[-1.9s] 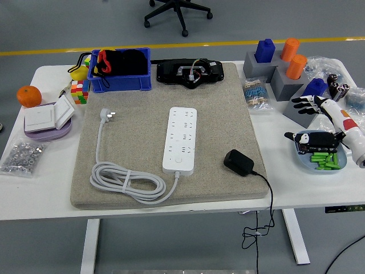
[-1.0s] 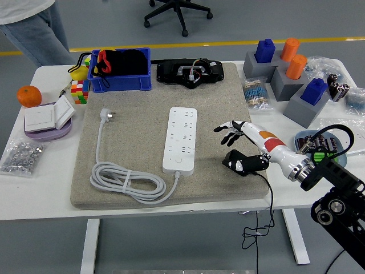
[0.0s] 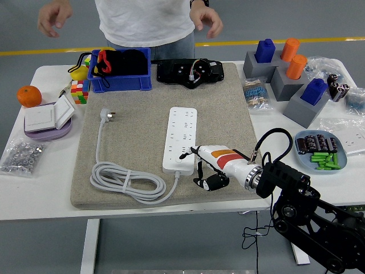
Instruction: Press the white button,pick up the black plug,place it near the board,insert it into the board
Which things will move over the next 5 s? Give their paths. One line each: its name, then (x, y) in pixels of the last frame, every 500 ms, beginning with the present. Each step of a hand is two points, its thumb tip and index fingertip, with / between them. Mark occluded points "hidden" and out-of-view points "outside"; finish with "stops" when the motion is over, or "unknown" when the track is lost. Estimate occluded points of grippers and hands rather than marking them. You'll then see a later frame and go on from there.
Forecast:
white power strip: (180, 141) (181, 143) (181, 147) (181, 147) (181, 147) (181, 148) (181, 152) (182, 156) (182, 158) (187, 159) (190, 158)
white and black robot hand: (194, 180)/(180, 158) (189, 179)/(174, 158) (191, 182)/(177, 160) (196, 185)/(180, 165) (193, 178)/(178, 156) (194, 162)/(181, 139) (217, 158)/(214, 129) (236, 169)/(240, 137) (237, 171)/(241, 139) (232, 173)/(234, 140) (229, 171)/(231, 139)
human hand on the left: (58, 26)/(57, 36) (40, 43)/(38, 47) (37, 51)/(36, 54) (51, 43)/(49, 46) (54, 45)/(51, 47) (68, 62)/(66, 66) (95, 117)/(90, 122) (107, 144)/(99, 148) (108, 138)/(94, 148) (166, 126)/(156, 166) (188, 131)/(172, 173)
human hand on the right: (200, 29)/(209, 37) (173, 98)/(201, 105) (166, 119)/(199, 126) (166, 119)/(199, 126) (166, 120)/(199, 126) (167, 121)/(199, 127) (166, 124)/(199, 131) (167, 128)/(200, 134) (173, 113)/(205, 122) (221, 60)/(231, 64) (223, 57)/(233, 59)

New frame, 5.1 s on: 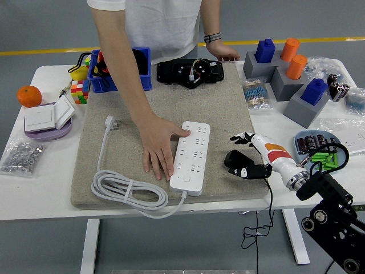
black plug adapter: (239, 163) (239, 163) (239, 163) (239, 163) (237, 161) (227, 154) (205, 157) (201, 156) (207, 159) (210, 161) (211, 161)
white and black robot hand: (229, 171)/(230, 139) (233, 171)/(234, 142) (235, 173)/(236, 147) (236, 174)/(235, 150) (234, 171)/(232, 148) (225, 164)/(223, 138) (206, 168)/(203, 140) (203, 168)/(197, 140) (209, 170)/(202, 143) (212, 172)/(205, 145) (212, 172)/(206, 145)
human hand on the left: (189, 133)/(172, 174) (128, 153)/(107, 174) (109, 159)/(96, 175) (105, 153)/(103, 170) (98, 150)/(96, 166) (156, 131)/(149, 158) (164, 140)/(162, 165) (176, 139)/(174, 166) (180, 139)/(178, 166) stops

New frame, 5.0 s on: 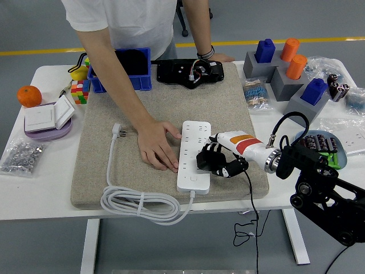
white and black robot hand: (212, 172)/(206, 145) (213, 172)/(206, 145) (211, 174)/(205, 146) (209, 171)/(204, 144) (210, 173)/(205, 146) (210, 175)/(205, 147) (210, 175)/(204, 147) (208, 172)/(202, 146) (208, 172)/(201, 147) (206, 166)/(199, 138) (212, 170)/(206, 143)

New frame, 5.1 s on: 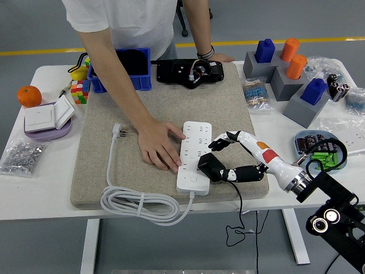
black plug adapter: (212, 167) (212, 167) (212, 167) (206, 167) (207, 167) (209, 168) (210, 168) (210, 167) (209, 167) (207, 168) (204, 168)
white and black robot hand: (214, 173)/(209, 147) (215, 179)/(205, 157) (214, 180)/(204, 160) (208, 179)/(198, 159) (208, 177)/(199, 157) (212, 178)/(202, 158) (210, 175)/(201, 157) (207, 175)/(200, 157) (207, 176)/(199, 158) (205, 177)/(197, 159) (201, 178)/(192, 160)
human hand on the left: (185, 138)/(181, 164) (185, 138)/(181, 164) (185, 138)/(181, 164) (185, 138)/(179, 165) (185, 138)/(179, 165) (185, 138)/(179, 165) (201, 150)/(197, 169) (202, 155)/(201, 173) (202, 156)/(200, 174) (190, 144)/(178, 170) (186, 141)/(171, 170)

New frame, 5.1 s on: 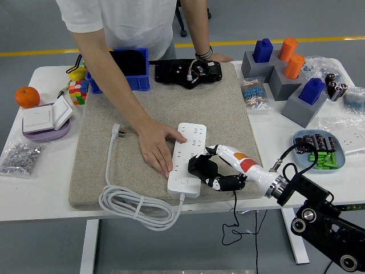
black plug adapter: (203, 168) (197, 168) (193, 167) (192, 168) (196, 169) stops
white and black robot hand: (200, 178)/(191, 160) (194, 179)/(186, 160) (188, 180)/(181, 161) (186, 183)/(178, 166) (186, 183)/(176, 170) (197, 166)/(187, 150) (238, 115)/(232, 97) (301, 114)/(314, 80) outside outside outside
human hand on the left: (186, 140)/(171, 170) (183, 142)/(168, 171) (182, 143)/(166, 171) (182, 144)/(166, 172) (184, 143)/(168, 170) (155, 117)/(142, 142) (23, 1)/(25, 14) outside outside outside outside
human hand on the right: (213, 61)/(231, 60) (213, 61)/(231, 60) (213, 61)/(230, 60) (213, 61)/(231, 60) (215, 61)/(232, 60) (214, 60)/(231, 60) (211, 53)/(221, 58) (108, 30)/(116, 27) outside outside outside

